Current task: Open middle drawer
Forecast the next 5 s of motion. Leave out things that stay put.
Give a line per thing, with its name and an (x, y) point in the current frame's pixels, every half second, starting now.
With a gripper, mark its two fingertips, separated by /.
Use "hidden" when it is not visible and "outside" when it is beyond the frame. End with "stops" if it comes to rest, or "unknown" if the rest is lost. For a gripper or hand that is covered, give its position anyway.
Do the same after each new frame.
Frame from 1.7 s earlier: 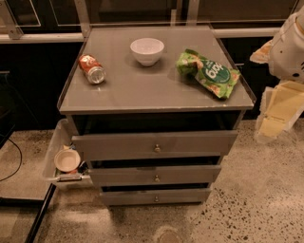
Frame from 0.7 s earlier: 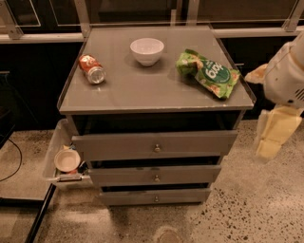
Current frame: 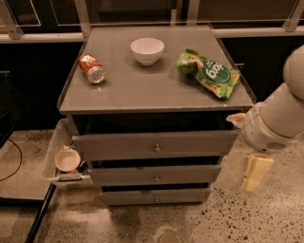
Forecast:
robot gripper: (227, 118)/(248, 190) (228, 125)/(245, 195) (230, 132)/(243, 200) (230, 140)/(240, 205) (227, 148)/(237, 211) (225, 151)/(234, 213) (224, 158)/(230, 216) (221, 163)/(224, 219) (214, 164)/(220, 218) (209, 165)/(217, 217) (207, 165)/(215, 217)

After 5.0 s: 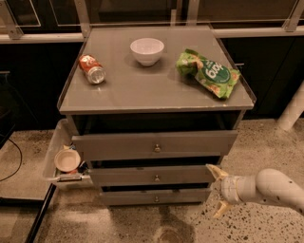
gray drawer with metal knob: (154, 161) (154, 161) (154, 161) (154, 161) (154, 161) (154, 161) (154, 162) (154, 164) (154, 166) (154, 166) (154, 168)
robot gripper: (207, 165)/(215, 217) (200, 163)/(206, 213) (193, 160)/(199, 209) (187, 158)/(193, 204) (185, 157)/(189, 201) (185, 157)/(187, 198) (182, 159)/(184, 191) (180, 163)/(180, 182) (180, 167)/(180, 182) (180, 167)/(180, 182) (181, 170)/(181, 185)

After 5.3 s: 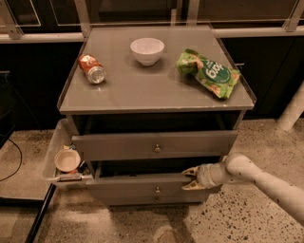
gray drawer with metal knob: (154, 171) (154, 171) (154, 172) (154, 172) (154, 176) (154, 181) (154, 181) (154, 182) (154, 185) (154, 189) (154, 195)
robot gripper: (182, 173)/(182, 188) (182, 170)/(183, 189) (182, 168)/(186, 196) (184, 163)/(189, 204) (184, 175)/(187, 201) (185, 183)/(186, 199) (186, 184)/(187, 199) (186, 186)/(188, 203) (186, 188)/(191, 212) (188, 194)/(193, 215) (190, 202)/(193, 217)

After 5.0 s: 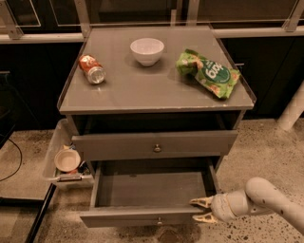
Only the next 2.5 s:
robot gripper: (190, 202)/(193, 217) (190, 202)/(193, 219) (190, 199)/(202, 230) (190, 192)/(212, 238) (191, 177)/(216, 230) (199, 166)/(224, 223)

